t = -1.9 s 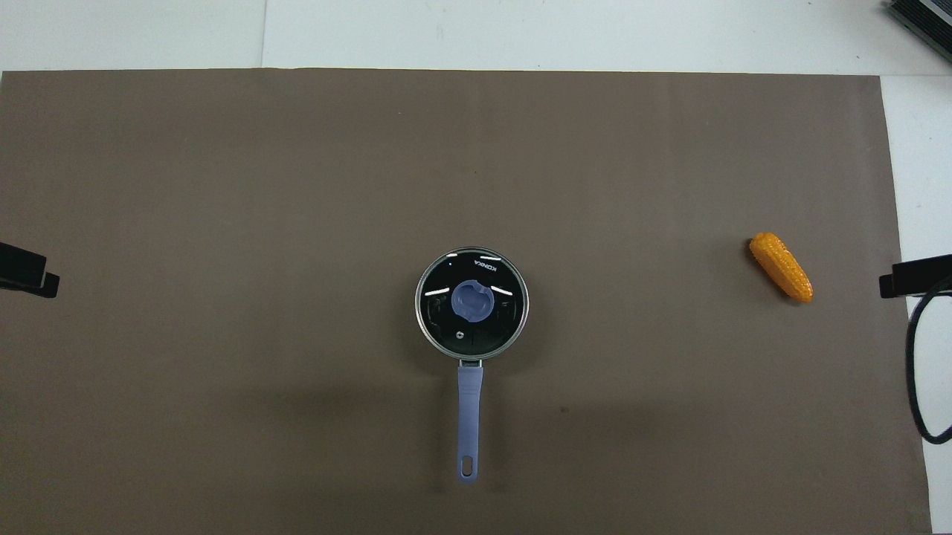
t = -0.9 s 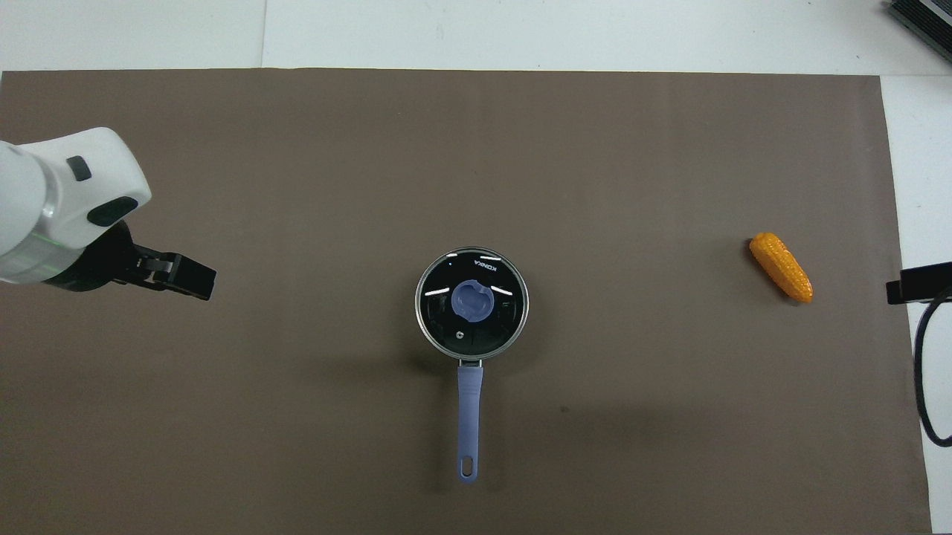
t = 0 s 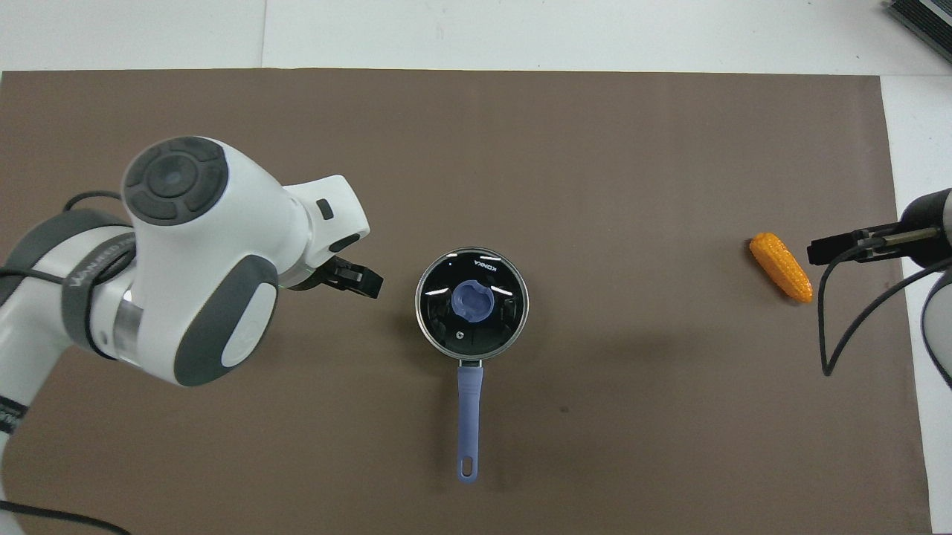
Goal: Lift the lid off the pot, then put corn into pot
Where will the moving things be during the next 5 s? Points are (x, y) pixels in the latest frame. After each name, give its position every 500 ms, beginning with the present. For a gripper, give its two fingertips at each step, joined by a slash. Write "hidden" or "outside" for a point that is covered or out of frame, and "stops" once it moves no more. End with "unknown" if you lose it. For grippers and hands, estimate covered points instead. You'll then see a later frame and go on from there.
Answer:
glass lid with blue knob: (472, 303) (472, 303) (472, 303) (472, 303) (476, 304) (481, 305) (461, 292) (392, 268) (296, 248) (234, 266) (194, 279)
yellow corn cob: (781, 267) (781, 267) (781, 267) (781, 267) (781, 266) (781, 265) (782, 262) (787, 242) (721, 239) (597, 257) (498, 278)
robot's left gripper: (362, 285)/(302, 266) (442, 295)/(382, 284) (488, 292)/(428, 287) (497, 294)/(438, 291) (499, 301)/(445, 298) (490, 301)/(453, 299) (469, 291)/(429, 290) (395, 259)/(354, 254) (297, 241)/(256, 232) (236, 263)/(198, 252) (190, 277)/(157, 265)
robot's right gripper: (888, 244)/(814, 254) (834, 217)/(780, 245) (814, 229)/(775, 263) (800, 242)/(765, 274) (798, 244)/(765, 274) (782, 255)/(768, 266) (782, 255)/(768, 266) (789, 233)/(770, 240) (724, 232)/(700, 235) (606, 256)/(581, 256) (507, 264)/(484, 261)

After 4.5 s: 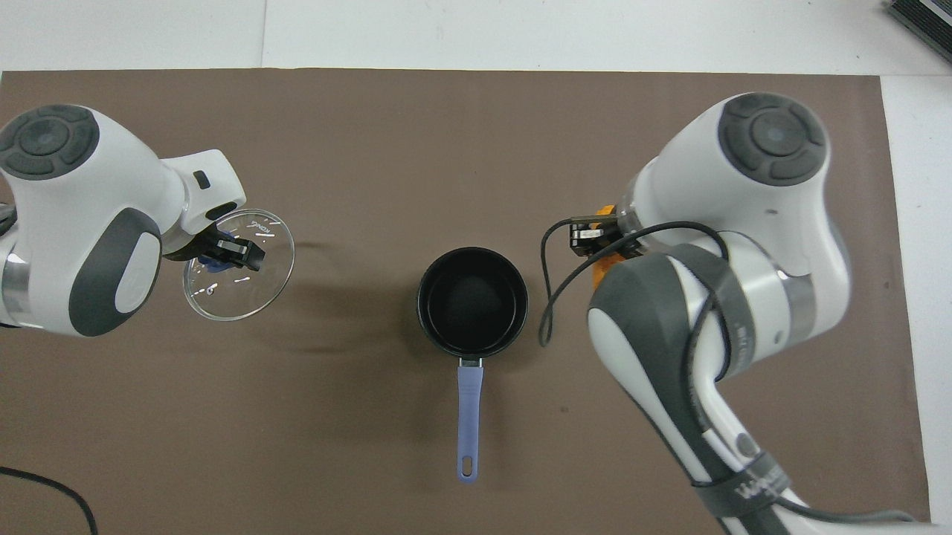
glass lid with blue knob: (238, 265) (195, 279) (179, 275) stops
yellow corn cob: (607, 256) (502, 276) (460, 290) (463, 295) stops
robot's left gripper: (241, 260)/(202, 250) (195, 277)/(162, 265) (182, 275)/(135, 257) (166, 242)/(109, 227) (136, 226)/(70, 220) (83, 247)/(4, 250) (69, 256)/outside (85, 250)/(3, 250) (90, 255)/(5, 250) (89, 259)/(3, 255) (93, 264)/(10, 262)
robot's right gripper: (619, 254)/(594, 253) (514, 263)/(491, 260) (473, 275)/(451, 273) (482, 290)/(461, 288) (472, 295)/(451, 293) (482, 300)/(448, 296) (504, 280)/(449, 273) (622, 236)/(558, 228) (771, 244)/(693, 239) (913, 275)/(824, 271) outside/(887, 293)

